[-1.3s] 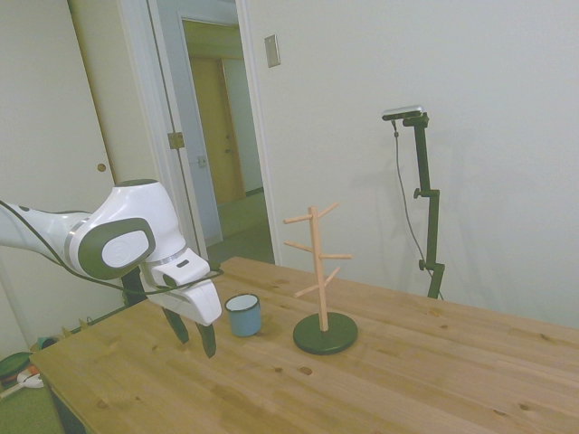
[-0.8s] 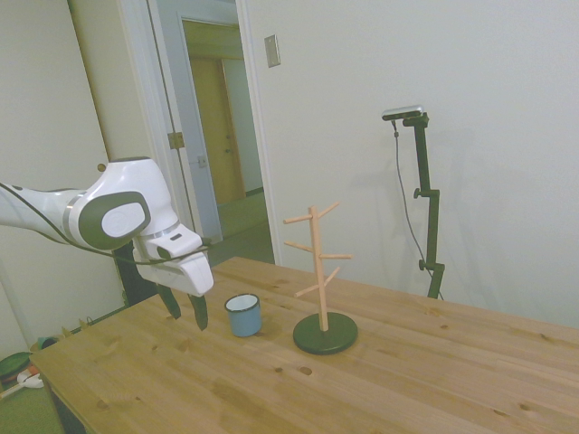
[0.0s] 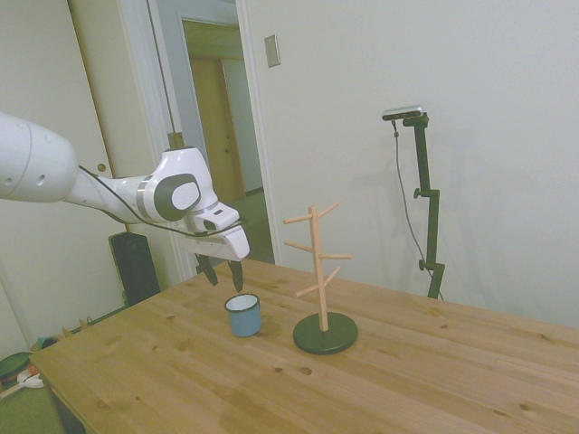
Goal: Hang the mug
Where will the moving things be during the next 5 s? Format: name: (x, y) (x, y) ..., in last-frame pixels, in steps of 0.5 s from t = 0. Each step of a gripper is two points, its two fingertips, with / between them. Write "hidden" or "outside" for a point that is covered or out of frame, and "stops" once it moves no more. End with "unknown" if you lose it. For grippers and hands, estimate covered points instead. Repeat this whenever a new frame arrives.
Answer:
blue mug: (243, 316) (243, 316) (243, 316) (243, 316) (243, 318) (242, 321) (244, 296) (250, 273) (257, 253) (263, 250) (268, 248)
gripper: (239, 287)/(217, 281) (243, 293)/(221, 288) (250, 312)/(228, 308) (242, 310)/(222, 306) (234, 309)/(223, 307) (231, 314)/(231, 314) (231, 299)/(231, 299) (240, 263)/(240, 263) (245, 251)/(245, 251) (250, 248)/(250, 248) (257, 246)/(257, 246)

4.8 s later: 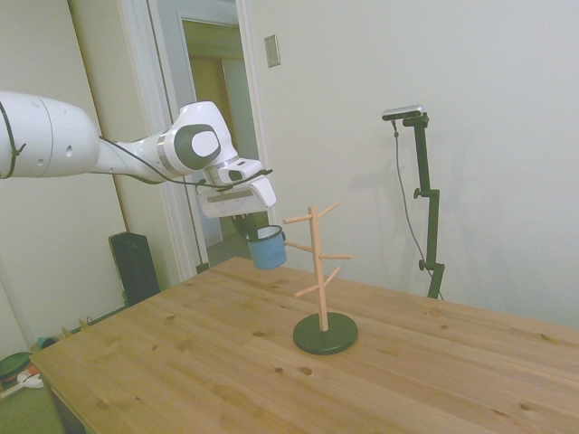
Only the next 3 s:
blue mug: (267, 248) (270, 249) (272, 251) (276, 254) (280, 256) (291, 263) (300, 269)
gripper: (255, 245)/(255, 245) (259, 247)/(259, 247) (260, 248)/(260, 248) (265, 250)/(265, 250) (265, 251)/(265, 251) (268, 252)/(263, 251) (241, 273)/(226, 268)

